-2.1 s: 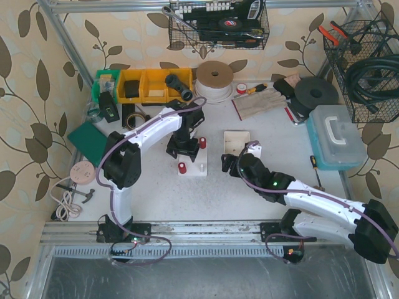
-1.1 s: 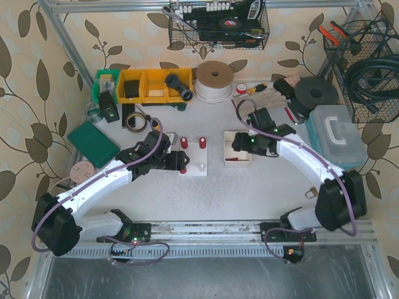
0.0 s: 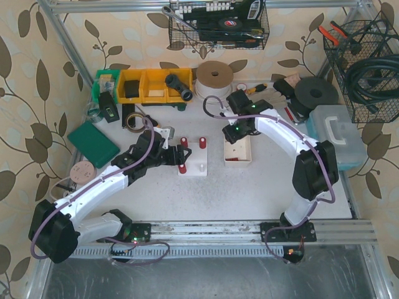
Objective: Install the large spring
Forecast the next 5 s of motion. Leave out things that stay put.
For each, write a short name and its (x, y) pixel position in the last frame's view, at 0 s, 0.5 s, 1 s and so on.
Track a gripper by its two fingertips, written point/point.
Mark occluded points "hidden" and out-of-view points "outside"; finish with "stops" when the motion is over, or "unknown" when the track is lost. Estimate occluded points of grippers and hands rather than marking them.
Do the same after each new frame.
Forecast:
cream plastic box: (238, 148) (238, 148) (238, 148) (238, 148) (238, 148) (235, 148) (233, 147) (233, 147) (233, 147) (233, 147) (227, 150)
robot's right gripper: (227, 139)/(239, 132) (234, 131)/(249, 124) (242, 139)/(258, 139) (241, 147)/(255, 150) (244, 149)/(252, 150) (245, 145)/(246, 145) (241, 143)/(246, 141) (245, 131)/(268, 136) (244, 150)/(259, 159) (237, 153)/(249, 161) (243, 154)/(244, 155)

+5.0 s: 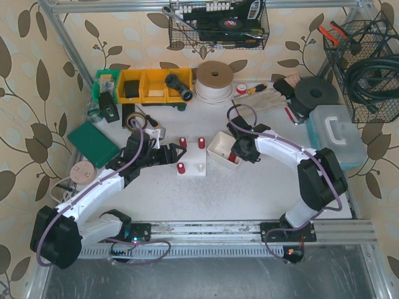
large red spring: (233, 156) (224, 158) (221, 158) (221, 158) (220, 158) (221, 159) (225, 160) (226, 160) (226, 161) (226, 159) (225, 154)
cream plastic box: (226, 150) (234, 152) (234, 153) (234, 153) (234, 153) (234, 153) (238, 154) (239, 154) (239, 154) (239, 153) (237, 149)
robot's right gripper: (244, 154)/(245, 155) (250, 152)/(252, 152) (244, 147)/(256, 146) (228, 154)/(239, 153) (227, 159)/(244, 158) (226, 160)/(244, 159) (232, 162)/(237, 162) (237, 151)/(239, 151) (248, 142)/(264, 144) (254, 157)/(257, 157) (254, 149)/(255, 149)

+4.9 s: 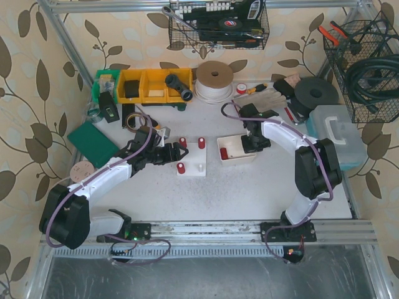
large red spring: (224, 154) (227, 153) (226, 154) (224, 154) (225, 155) (228, 156) (230, 158) (231, 158) (231, 158) (233, 159) (236, 159)
robot's right gripper: (253, 150)/(254, 150) (254, 148)/(265, 145) (233, 140)/(246, 139) (220, 151)/(233, 150) (222, 153)/(233, 151) (224, 152)/(234, 150) (231, 151)/(233, 151) (229, 143)/(235, 142) (231, 154)/(245, 152) (229, 159)/(245, 156) (232, 157)/(242, 154)

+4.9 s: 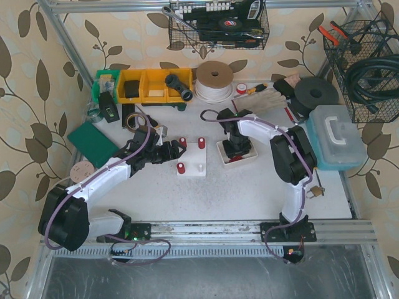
robot's right gripper: (231, 157)/(241, 155) (233, 144)/(244, 141) (245, 148)/(262, 157) (243, 151)/(255, 163) (247, 157)/(248, 158) (251, 150)/(252, 150) (241, 140)/(255, 138) (231, 151)/(243, 150) (231, 155)/(242, 154) (235, 156)/(245, 156) (236, 155)/(242, 156)

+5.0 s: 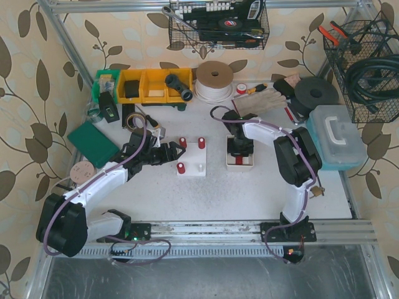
large red spring: (239, 159) (237, 142) (239, 129) (242, 118) (243, 114) stops
robot's left gripper: (171, 154)/(184, 150) (172, 152)/(185, 148) (195, 146)/(204, 142) (221, 129)/(230, 125) (229, 117)/(238, 113) (226, 121)/(237, 118) (222, 119)/(233, 115) (225, 116)/(235, 112) (230, 114)/(240, 109) (236, 116)/(244, 111) (240, 114)/(247, 110)
robot's right gripper: (236, 155)/(242, 156) (233, 135)/(240, 136) (233, 123)/(239, 124) (242, 110)/(244, 115) (244, 103)/(244, 108) (244, 103)/(244, 109) (244, 103)/(244, 108) (244, 101)/(244, 107) (245, 104)/(245, 110) stops

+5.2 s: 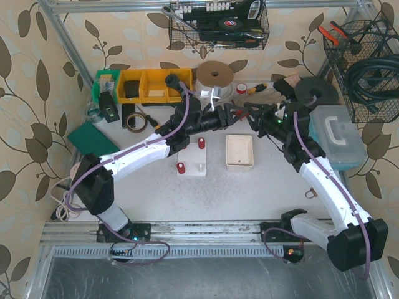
large red spring: (242, 113) (242, 113) (241, 113) (238, 120) (215, 131) (198, 151) (196, 159) (197, 162) (198, 163) stops
robot's left gripper: (240, 115)/(247, 111) (241, 115)/(247, 112) (242, 116)/(246, 114) (239, 121)/(243, 119) (212, 132)/(218, 132) (193, 152)/(200, 153) (191, 159)/(199, 160) (194, 163)/(201, 164) (195, 162)/(202, 164) (196, 164)/(203, 165) (199, 165)/(205, 166)
robot's right gripper: (246, 105)/(246, 111) (247, 105)/(246, 111) (246, 105)/(246, 112) (246, 99)/(247, 120) (236, 121)/(251, 132) (224, 142)/(241, 146) (231, 146)/(248, 149) stops

